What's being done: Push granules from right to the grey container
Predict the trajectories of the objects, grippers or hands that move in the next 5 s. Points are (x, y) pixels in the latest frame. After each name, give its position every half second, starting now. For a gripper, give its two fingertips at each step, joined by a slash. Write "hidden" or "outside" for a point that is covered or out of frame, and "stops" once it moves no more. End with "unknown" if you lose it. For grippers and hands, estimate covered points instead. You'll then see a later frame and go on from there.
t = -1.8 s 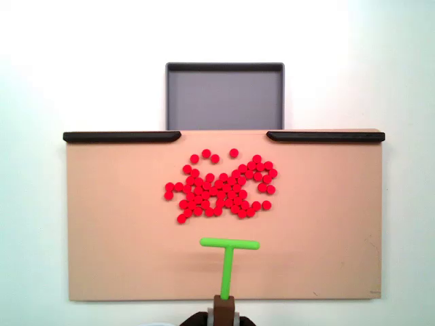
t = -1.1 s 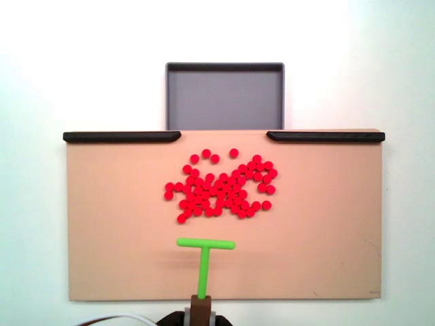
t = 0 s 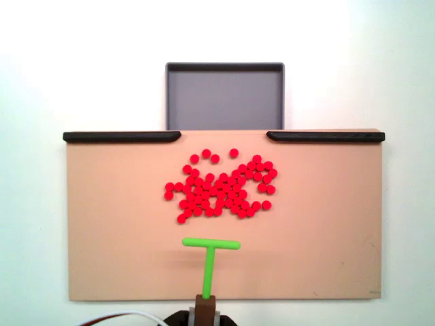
green T-shaped pusher with brown handle: (209, 273) (209, 273) (211, 274) (255, 284) (279, 286) (303, 273) (328, 241) (331, 212) (321, 195) (318, 196) (316, 191)
black robot gripper: (192, 310)/(217, 314) (192, 310)/(218, 314) (196, 310)/(222, 313) (256, 322)/(281, 315) (295, 322)/(314, 304) (330, 304)/(343, 280) (358, 268)/(368, 244) (360, 237)/(370, 214) (351, 219)/(360, 195) (347, 220)/(356, 196) (345, 213)/(354, 189)

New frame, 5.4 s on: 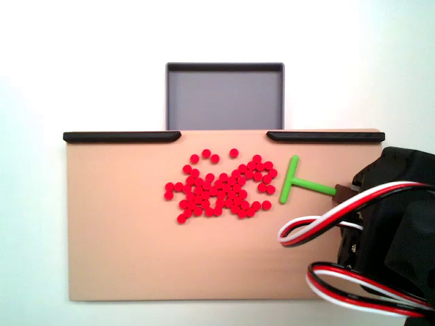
green T-shaped pusher with brown handle: (315, 186) (315, 186) (311, 184) (307, 182) (303, 181) (299, 181) (296, 177) (294, 174) (283, 170) (279, 165) (276, 160)
red granule: (257, 159) (257, 159) (257, 159) (257, 159) (257, 159) (257, 159) (256, 157) (256, 156) (250, 147) (248, 141) (247, 137)
red granule: (268, 166) (268, 166) (268, 166) (268, 166) (268, 165) (268, 163) (264, 162) (262, 162) (253, 155) (247, 149) (243, 144)
red granule: (251, 166) (251, 166) (251, 166) (251, 166) (251, 166) (251, 166) (248, 165) (245, 162) (236, 158) (232, 154) (229, 151)
red granule: (260, 167) (260, 167) (260, 167) (260, 167) (260, 167) (259, 167) (257, 165) (253, 164) (244, 156) (239, 149) (235, 144)
black robot gripper: (344, 208)/(353, 184) (344, 208)/(353, 184) (341, 206)/(350, 182) (336, 204)/(344, 180) (332, 202)/(340, 178) (328, 200)/(336, 177) (325, 198)/(334, 175) (318, 198)/(330, 176) (306, 195)/(319, 174) (298, 191)/(312, 171) (291, 188)/(306, 169)

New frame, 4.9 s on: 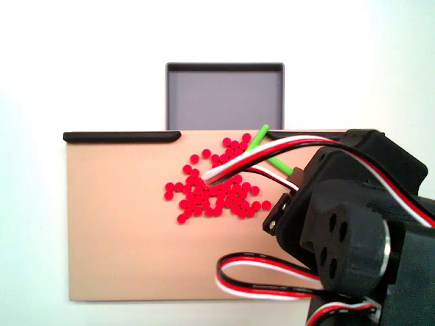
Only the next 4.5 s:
green T-shaped pusher with brown handle: (276, 161) (273, 157) (266, 151) (260, 148) (258, 143) (269, 137) (243, 199) (217, 261) (213, 261) (210, 261)
red granule: (247, 137) (246, 133) (237, 94) (237, 90) stops
red granule: (243, 145) (240, 140) (238, 120) (243, 107) (248, 99) (249, 107) stops
red granule: (230, 151) (227, 149) (222, 140) (221, 135) (220, 129) (218, 117) stops
red granule: (235, 145) (232, 140) (229, 134) (228, 105) (227, 81) stops
black robot gripper: (292, 188)/(307, 169) (287, 186)/(303, 168) (276, 182)/(294, 166) (269, 179)/(289, 165) (266, 178)/(287, 164) (277, 179)/(301, 168) (240, 241)/(266, 236) (203, 303)/(231, 304) (197, 302)/(226, 305) (194, 302)/(222, 305)

